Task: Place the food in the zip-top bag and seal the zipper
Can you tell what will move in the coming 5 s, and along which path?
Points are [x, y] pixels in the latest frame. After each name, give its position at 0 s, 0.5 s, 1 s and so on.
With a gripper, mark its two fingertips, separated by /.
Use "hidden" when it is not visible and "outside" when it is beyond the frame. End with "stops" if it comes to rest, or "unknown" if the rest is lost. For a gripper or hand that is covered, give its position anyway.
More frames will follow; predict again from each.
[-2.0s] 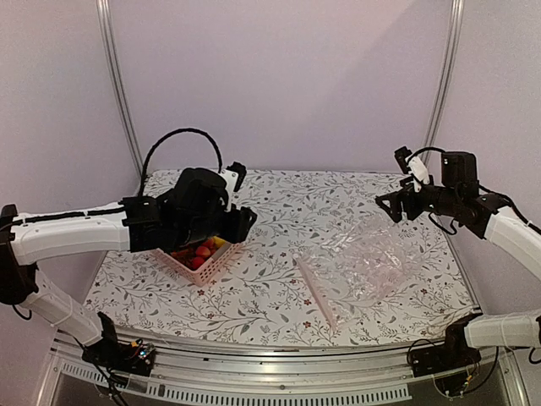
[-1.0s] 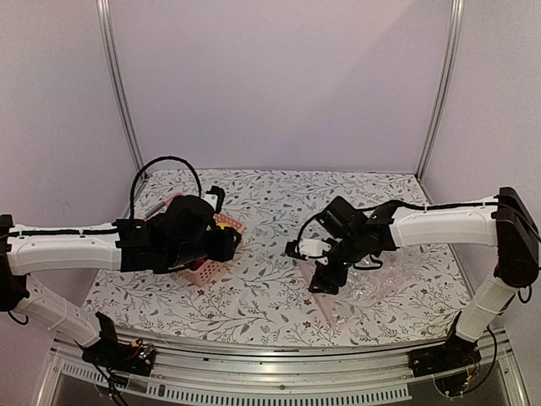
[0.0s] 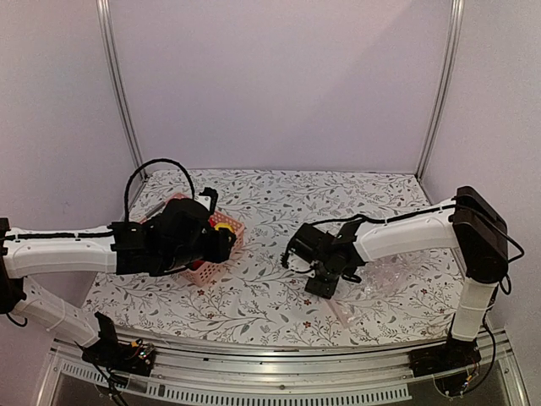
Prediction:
clear zip-top bag: [365, 269] [374, 270] [382, 271] [384, 251] [383, 233] [384, 237] [388, 236] [389, 230] [383, 216] [358, 199] [336, 202]
robot's left gripper: [216, 236]/[235, 238] [216, 236]/[235, 238] [216, 236]/[235, 239] [221, 239]/[240, 242] [236, 228]/[256, 229] [235, 225]/[255, 225] [235, 230]/[255, 230] [233, 234]/[253, 234] [234, 233]/[254, 234] [240, 231]/[262, 230] [285, 220]/[307, 215]
robot's right gripper: [316, 289]/[324, 267] [325, 294]/[332, 269] [338, 291]/[346, 266] [355, 277]/[360, 264] [355, 222]/[357, 218] [347, 240]/[361, 221] [353, 253]/[363, 238] [362, 243]/[370, 231] [375, 232]/[377, 228] [359, 190]/[359, 190] [328, 216]/[328, 216]

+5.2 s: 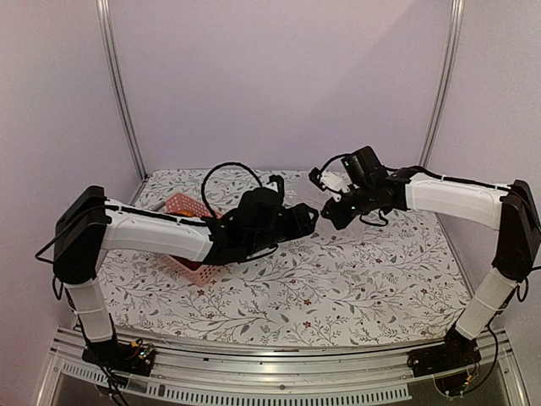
clear zip-top bag: [330, 206] [330, 201] [350, 187] [354, 188] [350, 194] [345, 201] [345, 201] [345, 201] [345, 201] [341, 201] [328, 202]
purple eggplant: hidden hidden hidden hidden hidden [176, 225] [176, 225] [177, 225] [177, 219] [187, 195] [240, 172]
robot's left gripper: [295, 219]/[316, 213] [294, 227]/[306, 221] [299, 201]/[322, 197] [220, 207]/[251, 208] [176, 232]/[200, 232] [154, 240]/[181, 239] [152, 230]/[173, 212] [165, 231]/[182, 210] [174, 230]/[186, 213] [170, 194]/[184, 178] [231, 171]/[245, 176]
robot's right gripper: [323, 215]/[323, 215] [339, 196]/[339, 196] [360, 171]/[360, 171] [359, 181]/[359, 181] [354, 199]/[354, 199] [355, 203]/[355, 203] [354, 203]/[354, 203] [355, 204]/[355, 204] [355, 205]/[355, 205] [353, 198]/[353, 198] [334, 196]/[334, 196]

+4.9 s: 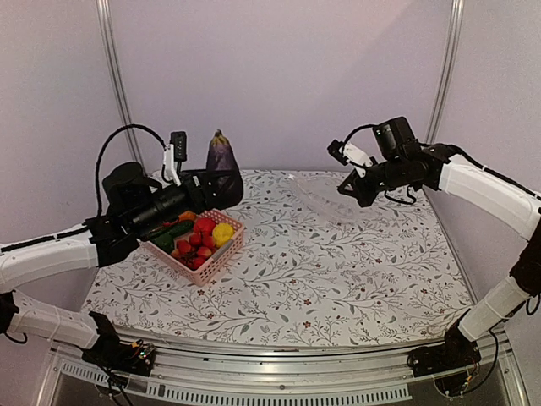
clear zip-top bag: [331, 199] [320, 210] [328, 223] [326, 209] [347, 181] [369, 178] [367, 192] [365, 195] stops
purple eggplant: [223, 172] [285, 172] [296, 178] [330, 229] [337, 214] [386, 199] [385, 207] [382, 209] stops
robot's left gripper: [221, 172]/[235, 174] [285, 169]/[302, 182] [285, 171]/[310, 182] [288, 160]/[325, 174] [256, 134]/[294, 143] [203, 195]/[233, 198] [175, 217]/[202, 216] [170, 228]/[190, 227] [171, 245]/[184, 245] [175, 263]/[185, 264] [176, 257]/[182, 258]
robot's right gripper: [339, 191]/[339, 191] [315, 201]/[315, 201] [315, 202]/[315, 202] [323, 187]/[323, 187] [367, 153]/[367, 153] [370, 155]/[370, 155] [361, 179]/[361, 179] stops

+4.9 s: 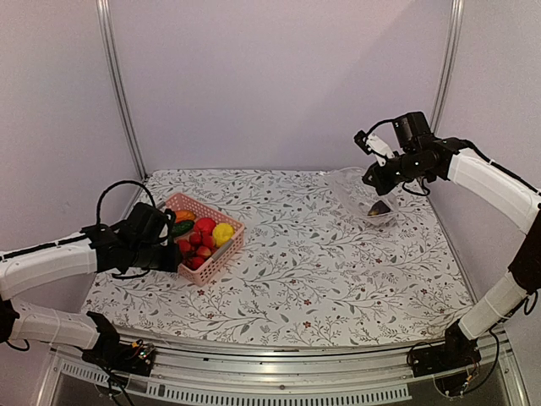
clear zip-top bag: [363, 196] [363, 197] [352, 205] [332, 206] [325, 208] [323, 211] [320, 214] [319, 215] [320, 216] [343, 202] [367, 182]
purple eggplant: [380, 210] [380, 211] [370, 219] [346, 223] [338, 225] [335, 227] [332, 233] [335, 236] [337, 240] [338, 232] [378, 205]
bunch of red lychees: [194, 250] [195, 250] [200, 225] [234, 212] [271, 204] [300, 198] [306, 206] [307, 212] [310, 225] [325, 231] [358, 199]
robot's left gripper: [175, 258]/[182, 259] [180, 249]/[180, 249] [182, 207]/[182, 207] [205, 183]/[206, 183] [236, 148]/[237, 148] [270, 146]/[271, 146] [286, 159]/[287, 160] [293, 165]/[293, 165] [292, 152]/[306, 159] [257, 145]/[276, 153] [209, 183]/[230, 188]
robot's right gripper: [364, 180]/[364, 180] [363, 182]/[363, 182] [352, 192]/[352, 192] [333, 188]/[333, 188] [321, 195]/[321, 195] [317, 197]/[317, 197] [319, 194]/[319, 194] [322, 191]/[322, 191] [322, 189]/[322, 189] [354, 158]/[354, 158] [368, 140]/[368, 140]

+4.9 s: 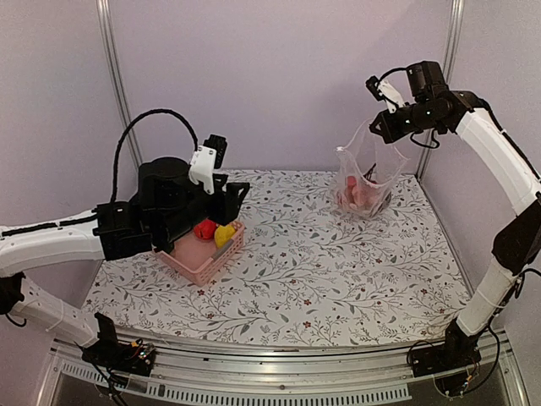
clear zip-top bag: [368, 175] [365, 201] [366, 204] [367, 206] [367, 207] [368, 207] [347, 220] [329, 232] [328, 236] [331, 233] [334, 231]
purple eggplant: [376, 199] [385, 224] [384, 226] [383, 228] [383, 228] [383, 228] [365, 246] [351, 261] stops
bunch of red lychees: [357, 194] [362, 212] [362, 215] [362, 218] [362, 219] [362, 219] [341, 236] [324, 251] stops
yellow lemon: [224, 235] [224, 235] [224, 235] [224, 235] [224, 235] [222, 232] [230, 205] [257, 190] [301, 197] [312, 195] [313, 215]
robot's left gripper: [227, 179]/[248, 186] [185, 202]/[204, 203] [192, 223]/[213, 223] [203, 233]/[229, 231] [212, 235]/[235, 232] [214, 232]/[230, 230] [201, 202]/[217, 202] [245, 179]/[259, 190] [291, 195]/[308, 210] [300, 189]/[319, 203] [304, 190]/[328, 207]
robot's right gripper: [371, 129]/[371, 129] [362, 173]/[362, 173] [364, 176]/[364, 176] [365, 176]/[365, 176] [364, 178]/[364, 178] [365, 179]/[365, 179] [348, 193]/[348, 193] [319, 198]/[319, 198] [313, 200]/[313, 200] [323, 197]/[323, 197] [329, 192]/[329, 192]

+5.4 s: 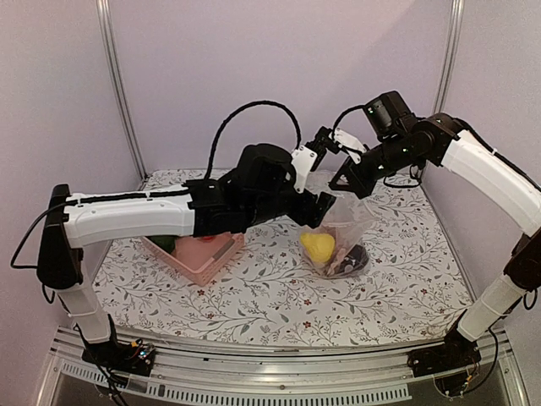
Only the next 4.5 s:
clear zip-top bag: [335, 229] [352, 202] [351, 206] [350, 210] [351, 213] [352, 215] [353, 216] [353, 216] [348, 225] [344, 235]
purple eggplant: [352, 260] [360, 245] [364, 240] [368, 236] [369, 234] [369, 235] [369, 235] [369, 235] hidden hidden
bunch of red lychees: [329, 251] [333, 235] [338, 230] [344, 225] [347, 224] [348, 225] [348, 226] [348, 226] [329, 249] [320, 264]
yellow lemon: [318, 246] [336, 222] [340, 228] [343, 234] [344, 238] [346, 240] [347, 241] [347, 241] [343, 256] [342, 266]
red tomato: [205, 228] [205, 228] [205, 228] [205, 228] [205, 228] [205, 229] [206, 219] [267, 200] [317, 204] [331, 211]
robot's left gripper: [304, 181]/[334, 201] [259, 160]/[294, 177] [195, 197]/[226, 203] [167, 211]/[194, 210] [188, 215]/[214, 214] [196, 226]/[217, 227] [193, 218]/[211, 219] [259, 184]/[278, 191] [320, 198]/[337, 217] [325, 200]/[342, 217]
robot's right gripper: [331, 187]/[331, 187] [367, 150]/[367, 150] [352, 169]/[352, 169] [349, 177]/[349, 177] [351, 180]/[351, 180] [354, 183]/[354, 183] [353, 183]/[353, 183] [352, 185]/[352, 185] [351, 180]/[351, 180] [345, 184]/[347, 181]

